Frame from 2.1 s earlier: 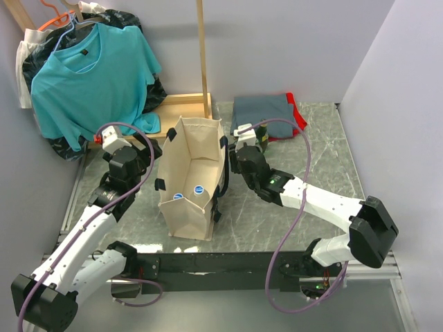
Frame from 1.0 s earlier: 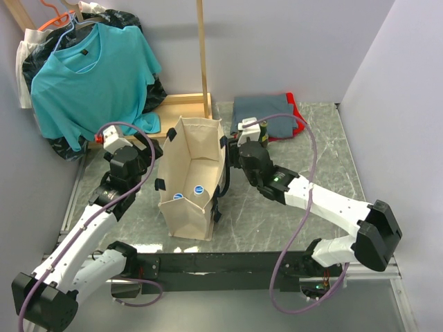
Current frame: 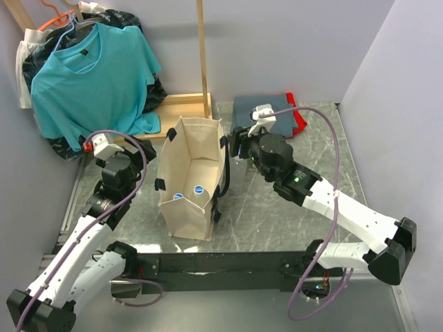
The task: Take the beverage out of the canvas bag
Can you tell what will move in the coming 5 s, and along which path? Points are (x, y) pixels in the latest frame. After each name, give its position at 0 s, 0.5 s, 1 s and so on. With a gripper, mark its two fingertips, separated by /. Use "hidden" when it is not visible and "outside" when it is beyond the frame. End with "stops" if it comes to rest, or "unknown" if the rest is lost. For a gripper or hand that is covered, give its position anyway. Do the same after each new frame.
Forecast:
robot's left gripper: (129, 154)/(148, 140) (130, 155)/(149, 141) (130, 155)/(149, 141) (131, 156)/(150, 142) (130, 154)/(150, 140) (119, 132)/(139, 116) (121, 137)/(141, 122) (126, 149)/(145, 134) (126, 151)/(145, 136) stops
robot's right gripper: (228, 135)/(245, 131) (211, 135)/(227, 126) (199, 149)/(214, 137) (192, 161)/(207, 148) (184, 171)/(201, 154) (180, 174)/(195, 157) (186, 179)/(201, 162) (193, 195)/(206, 176) (192, 205)/(204, 186) (192, 204)/(202, 190) (196, 198)/(200, 191)

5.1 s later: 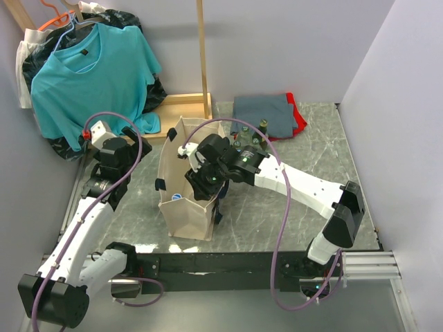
clear bottle with blue cap: (203, 201) (203, 199) (204, 194) (205, 189) (204, 183) (204, 178) (204, 175) (204, 173) (205, 170) stops
robot's right gripper: (196, 198)/(201, 191) (198, 194)/(203, 187) (198, 187)/(204, 180) (198, 179)/(204, 172) (197, 174)/(204, 167) (192, 165)/(199, 159) (191, 160)/(198, 154) (192, 158)/(199, 152) (185, 147)/(198, 138) (188, 147)/(202, 139) (190, 149)/(206, 140)

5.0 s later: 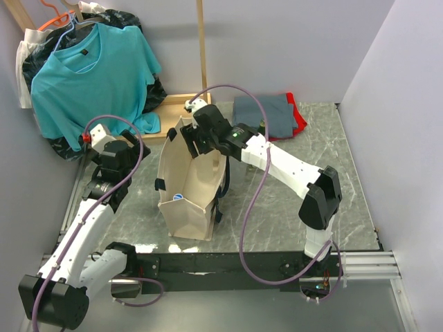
clear bottle with blue cap: (206, 169) (206, 169) (206, 169) (206, 169) (206, 169) (207, 170) (207, 168) (207, 161) (208, 151) (213, 143) (223, 139)
robot's right gripper: (190, 149)/(206, 141) (191, 153)/(204, 146) (193, 155)/(205, 148) (197, 152)/(205, 148) (197, 152)/(205, 148) (198, 154)/(206, 150) (200, 152)/(207, 148) (200, 143)/(208, 138) (203, 133)/(211, 128) (211, 123)/(220, 118) (223, 114)/(233, 109)

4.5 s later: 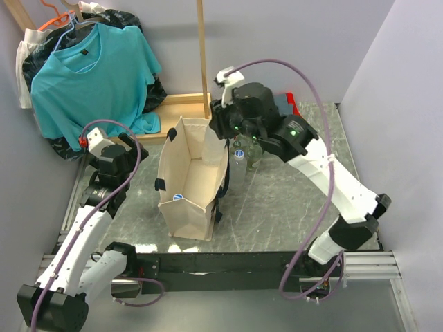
clear bottle with blue cap: (214, 142) (224, 138) (235, 138) (244, 136) (256, 139) (265, 143) (267, 149) (264, 154) (260, 159) (258, 163) (256, 165)
robot's right gripper: (211, 123)/(220, 118) (223, 114)/(233, 109) (233, 111)/(244, 106) (243, 110)/(254, 106) (257, 111)/(269, 108) (271, 117)/(282, 116) (267, 128)/(278, 127) (266, 133)/(276, 133) (264, 137)/(274, 137) (259, 144)/(268, 144) (256, 146)/(265, 146)

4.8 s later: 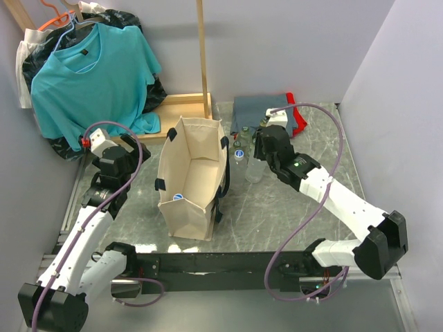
robot's right gripper: (258, 144)/(267, 144) (255, 147)/(264, 147) (254, 149)/(263, 149) (253, 150)/(263, 150) (250, 144)/(263, 144) (250, 135)/(266, 134) (234, 123)/(252, 118) (194, 144)/(210, 133) (179, 167)/(193, 155) (187, 202)/(199, 187) (191, 211)/(204, 195)

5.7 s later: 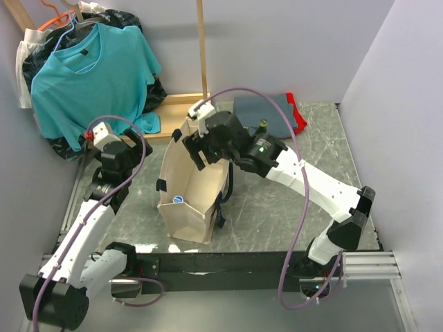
robot's left gripper: (125, 154)/(145, 140) (127, 139)/(149, 128) (128, 151)/(150, 142) (127, 152)/(149, 143) (127, 153)/(149, 144) (126, 153)/(148, 144) stops
robot's right gripper: (191, 157)/(210, 142) (178, 177)/(192, 160) (174, 195)/(185, 177) (172, 198)/(183, 181) (171, 199)/(182, 182) (171, 203)/(181, 185) (173, 208)/(183, 190) (174, 209)/(184, 191) (175, 210)/(185, 192) (176, 209)/(186, 192) (177, 204)/(182, 196)

